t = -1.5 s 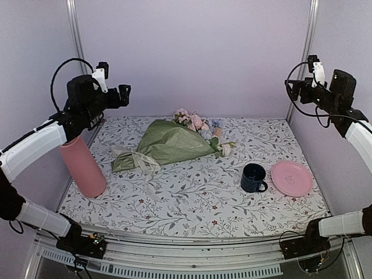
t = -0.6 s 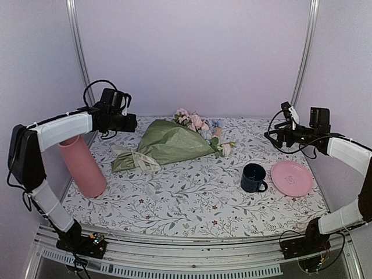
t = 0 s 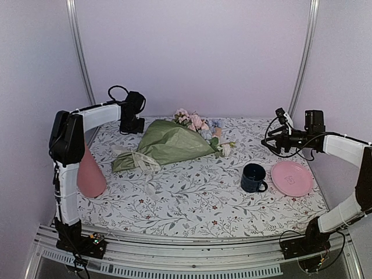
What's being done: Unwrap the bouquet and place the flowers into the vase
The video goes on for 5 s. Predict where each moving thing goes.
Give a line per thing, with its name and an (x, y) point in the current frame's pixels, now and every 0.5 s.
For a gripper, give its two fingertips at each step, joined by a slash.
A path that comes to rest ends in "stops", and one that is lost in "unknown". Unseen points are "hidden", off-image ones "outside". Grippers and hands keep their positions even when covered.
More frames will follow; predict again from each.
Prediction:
bouquet in green wrapping paper: (173, 142) (176, 144) (180, 146) (183, 148) (187, 152) (191, 156) (195, 160) (195, 160) (195, 160) (194, 160) (190, 163)
cream ribbon: (142, 165) (146, 168) (149, 171) (152, 174) (161, 179) (170, 185) (179, 191) (179, 191) (180, 191) (182, 192) (184, 198)
robot's left gripper: (134, 130)/(134, 130) (135, 140)/(135, 140) (136, 147)/(136, 147) (151, 162)/(151, 162) (170, 187)/(172, 187) (167, 163)/(180, 164) (170, 144)/(181, 143) (157, 152)/(168, 148) (161, 167)/(164, 166) (171, 171)/(173, 171) (177, 182)/(180, 182)
robot's right gripper: (262, 142)/(269, 134) (260, 144)/(266, 136) (259, 145)/(264, 137) (257, 147)/(262, 138) (238, 150)/(242, 141) (222, 144)/(228, 135) (212, 136)/(221, 129) (224, 138)/(235, 129) (229, 158)/(237, 150) (225, 158)/(233, 150) (214, 155)/(220, 145)

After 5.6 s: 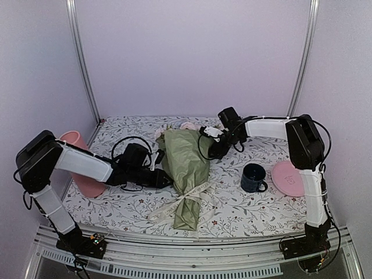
robot's left gripper: (168, 183)/(173, 183) (162, 171)/(172, 177) (162, 171)/(172, 180) (169, 185)/(174, 191) (175, 191)/(180, 199) (177, 195)/(180, 200) (178, 198)/(179, 200) (175, 188)/(176, 188) (175, 173)/(181, 181) (172, 197)/(175, 201) (176, 193)/(179, 198)
robot's right gripper: (210, 156)/(217, 144) (221, 145)/(229, 132) (241, 166)/(242, 153) (240, 168)/(239, 155) (239, 169)/(238, 156) (239, 169)/(238, 156) (239, 171)/(238, 157) (238, 170)/(238, 158) (228, 158)/(227, 147) (219, 163)/(218, 154) (219, 163)/(218, 155)

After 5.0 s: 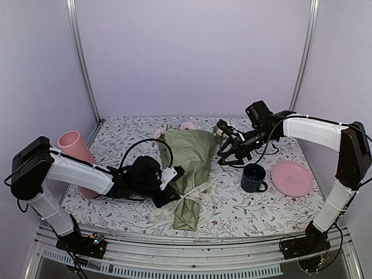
cream ribbon: (186, 203) (186, 203) (186, 203) (187, 203) (188, 198) (189, 196) (193, 202) (193, 204) (193, 205) (193, 205) (192, 202)
robot's left gripper: (176, 193)/(179, 198) (175, 190)/(180, 198) (175, 192)/(179, 199) (175, 197)/(179, 207) (178, 192)/(178, 193) (178, 180)/(178, 180) (181, 203)/(182, 203) (177, 200)/(179, 206) (178, 201)/(178, 201) (182, 195)/(182, 195) (186, 180)/(186, 180)
robot's right gripper: (219, 163)/(218, 155) (219, 165)/(219, 156) (220, 167)/(219, 158) (221, 169)/(220, 161) (222, 171)/(221, 162) (220, 172)/(219, 164) (219, 173)/(218, 167) (218, 174)/(217, 168) (203, 167)/(202, 161) (193, 171)/(194, 168) (192, 174)/(194, 172)

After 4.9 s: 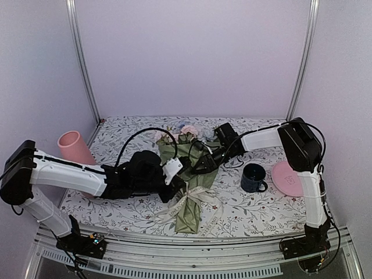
cream ribbon: (192, 203) (191, 195) (190, 180) (189, 183) (187, 189) (185, 197) (184, 204) stops
robot's left gripper: (186, 184)/(186, 184) (191, 150)/(191, 150) (187, 123)/(187, 123) (168, 109)/(168, 109) (145, 154)/(145, 154) (125, 191)/(132, 193) (142, 167)/(154, 170) (177, 157)/(182, 158) (195, 164)/(196, 164) (194, 174)/(196, 174) (192, 177)/(194, 177)
robot's right gripper: (192, 173)/(194, 172) (192, 174)/(193, 173) (192, 175)/(194, 174) (191, 175)/(193, 173) (202, 155)/(203, 152) (223, 178)/(223, 172) (227, 186)/(228, 177) (215, 194)/(217, 186) (212, 197)/(214, 190) (210, 198)/(212, 192) (212, 194)/(212, 194)

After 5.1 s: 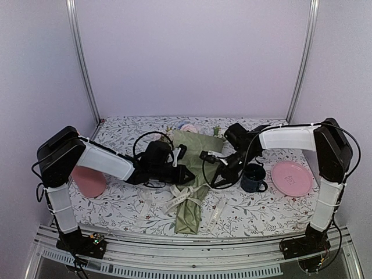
cream ribbon: (183, 202) (184, 187) (197, 163) (198, 173) (198, 184) (195, 191) (193, 193) stops
robot's left gripper: (192, 177)/(194, 177) (190, 178)/(192, 179) (190, 179)/(192, 179) (190, 177)/(191, 178) (188, 160)/(191, 163) (176, 198)/(179, 202) (173, 196)/(175, 199) (174, 199)/(178, 203) (180, 192)/(187, 199) (184, 190)/(190, 196) (180, 182)/(187, 188)
robot's right gripper: (211, 187)/(211, 187) (207, 154)/(207, 154) (224, 102)/(224, 102) (242, 110)/(242, 110) (251, 114)/(258, 110) (206, 188)/(206, 183) (194, 199)/(194, 194) (192, 201)/(192, 199) (191, 194)/(191, 194) (195, 193)/(195, 193) (201, 193)/(201, 193)

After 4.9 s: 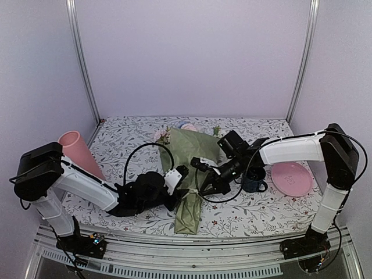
robot's left gripper: (181, 184)/(187, 190) (175, 178)/(182, 185) (176, 185)/(183, 193) (181, 191)/(188, 200) (186, 185)/(193, 194) (174, 185)/(181, 192) (161, 191)/(170, 198) (183, 181)/(190, 191) (188, 185)/(195, 196) (183, 188)/(189, 198) (181, 184)/(187, 193)
robot's right gripper: (200, 193)/(200, 193) (205, 192)/(205, 191) (198, 180)/(199, 173) (195, 187)/(197, 182) (205, 186)/(205, 186) (224, 184)/(224, 184) (225, 186)/(227, 183) (211, 162)/(213, 158) (202, 185)/(202, 180) (203, 191)/(203, 185) (204, 196)/(204, 195)

